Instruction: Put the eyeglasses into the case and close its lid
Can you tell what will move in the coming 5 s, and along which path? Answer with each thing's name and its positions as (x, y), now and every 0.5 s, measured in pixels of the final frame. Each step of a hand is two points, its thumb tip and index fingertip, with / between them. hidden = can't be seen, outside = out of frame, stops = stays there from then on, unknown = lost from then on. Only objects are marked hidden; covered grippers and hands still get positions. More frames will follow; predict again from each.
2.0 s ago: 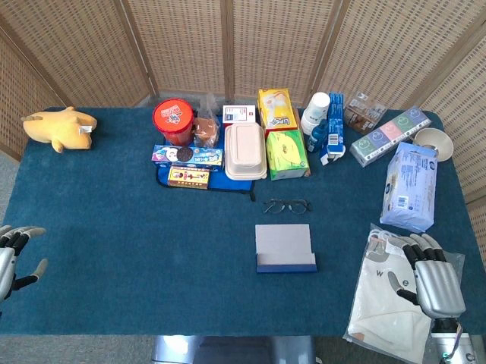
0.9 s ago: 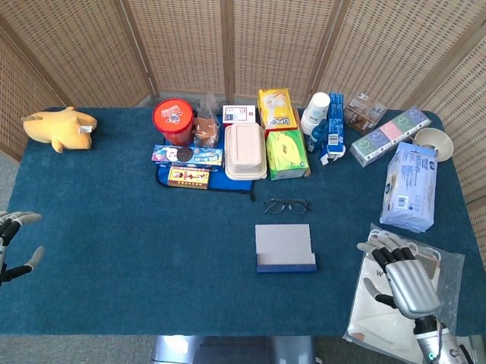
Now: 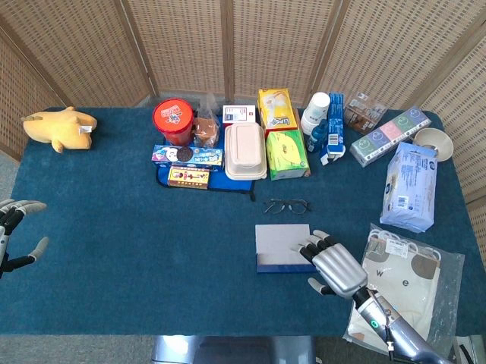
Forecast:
black-framed eyeglasses: (287, 206) (287, 206) (287, 206) (287, 206) (287, 206) (287, 206) (287, 206) (287, 208) (286, 213) (282, 214) (282, 216)
left robot hand: (47, 238)/(47, 206) (51, 235)/(51, 203) (50, 234)/(50, 202) (51, 234)/(50, 202) (48, 234)/(48, 202) (45, 236)/(44, 204) (42, 236)/(41, 205) (39, 235)/(37, 204) (35, 236)/(33, 204) (31, 236)/(27, 205) (29, 235)/(25, 203)
right robot hand: (309, 280)/(290, 247) (303, 252)/(285, 218) (301, 232)/(280, 198) (292, 218)/(279, 191) (288, 211)/(277, 188) (291, 212)/(283, 191) (292, 213)/(287, 197) (289, 214)/(286, 203) (285, 215)/(284, 207) (280, 215)/(281, 208) (281, 217)/(282, 210)

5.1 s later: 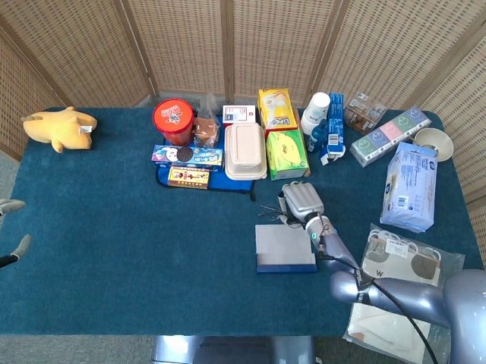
black-framed eyeglasses: (282, 216) (302, 236) (307, 248) (293, 246) stops
right robot hand: (281, 217)/(283, 210) (302, 235)/(303, 230) (307, 247)/(305, 240) (292, 243)/(289, 234) (290, 244)/(281, 230) (295, 241)/(283, 217) (295, 238)/(285, 214) (292, 237)/(283, 214) (291, 233)/(281, 210) (289, 239)/(291, 223) (297, 247)/(299, 232)

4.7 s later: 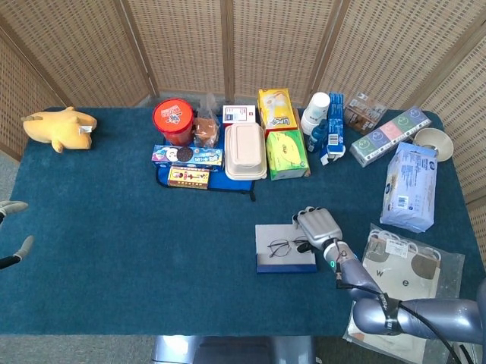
black-framed eyeglasses: (290, 246) (290, 246) (290, 257) (285, 259) (283, 260) (285, 259) (279, 260) stops
right robot hand: (293, 244)/(295, 227) (301, 250)/(303, 237) (293, 264)/(298, 247) (289, 268)/(295, 249) (296, 269)/(301, 249) (307, 268)/(312, 249) (298, 273)/(305, 257) (299, 266)/(305, 247) (286, 267)/(293, 250) (290, 274)/(296, 257) (292, 278)/(299, 260)

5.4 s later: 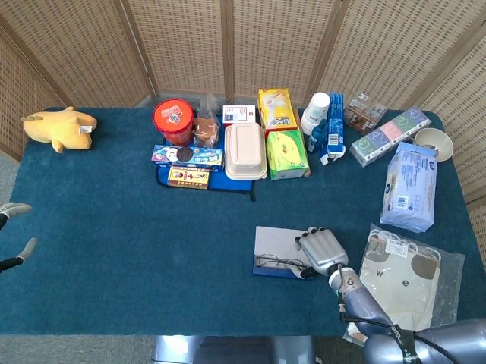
black-framed eyeglasses: (280, 262) (280, 262) (280, 262) (280, 262) (280, 262) (279, 260) (281, 253) (288, 242) (298, 235) (307, 234) (308, 234)
blue glasses case with grey lining: (283, 253) (283, 253) (283, 253) (283, 253) (283, 253) (282, 251) (285, 245) (295, 237) (307, 235) (316, 238) (317, 239)
right robot hand: (292, 268)/(298, 249) (287, 272)/(276, 230) (283, 284)/(264, 240) (275, 283)/(253, 240) (270, 282)/(247, 240) (264, 276)/(242, 234) (260, 259)/(241, 217) (265, 235)/(250, 193) (280, 221)/(270, 178) (296, 217)/(287, 174) (297, 222)/(286, 185)

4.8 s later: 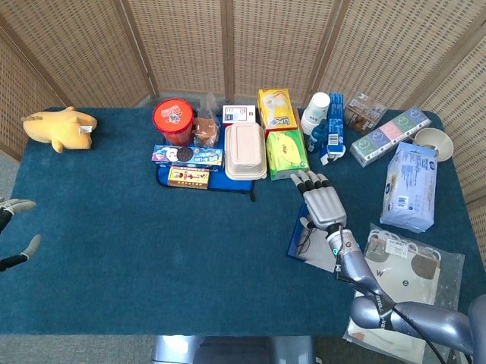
black-framed eyeglasses: (308, 234) (308, 234) (308, 234) (312, 234) (315, 234) (316, 234) (316, 234) (315, 235) (305, 245) (302, 248) (301, 249)
blue glasses case with grey lining: (317, 239) (317, 239) (317, 239) (320, 241) (323, 243) (323, 243) (323, 243) (322, 244) (312, 254) stops
left robot hand: (40, 236)/(36, 204) (37, 238)/(33, 206) (37, 239)/(34, 208) (40, 238)/(37, 207) (45, 237)/(43, 206) (48, 236)/(46, 205) (50, 236)/(48, 204) (49, 237)/(47, 205) (47, 238)/(44, 207) (45, 239)/(42, 208) (41, 240)/(37, 209)
right robot hand: (301, 218)/(292, 175) (292, 227)/(279, 199) (291, 229)/(287, 204) (301, 229)/(303, 205) (313, 229)/(319, 207) (321, 229)/(329, 207) (335, 228)/(343, 206) (330, 235)/(337, 213) (314, 246)/(320, 223) (298, 248)/(303, 224) (288, 250)/(292, 224)

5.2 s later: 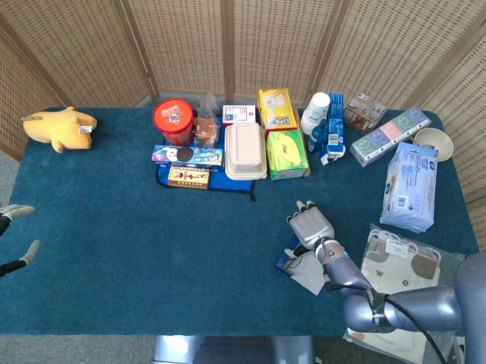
black-framed eyeglasses: (301, 249) (306, 249) (308, 250) (308, 251) (308, 251) (311, 254) (312, 259) (312, 264) (310, 267) (310, 266) (309, 271)
blue glasses case with grey lining: (310, 256) (313, 258) (314, 260) (314, 261) (314, 261) (316, 265) (316, 271) (315, 277) (312, 280) (312, 280) (311, 284)
left robot hand: (39, 241)/(35, 209) (43, 240)/(39, 208) (47, 239)/(44, 206) (48, 239)/(46, 207) (45, 241)/(42, 209) (47, 241)/(44, 208) (50, 240)/(47, 207) (53, 240)/(50, 207) (54, 240)/(50, 207) (48, 238)/(43, 206) (49, 239)/(46, 206)
right robot hand: (286, 250)/(289, 224) (304, 247)/(310, 222) (312, 251)/(318, 226) (306, 253)/(312, 227) (307, 247)/(314, 223) (316, 252)/(324, 228) (322, 261)/(331, 237) (324, 270)/(333, 245) (321, 274)/(329, 249) (314, 268)/(322, 244) (313, 279)/(320, 254)

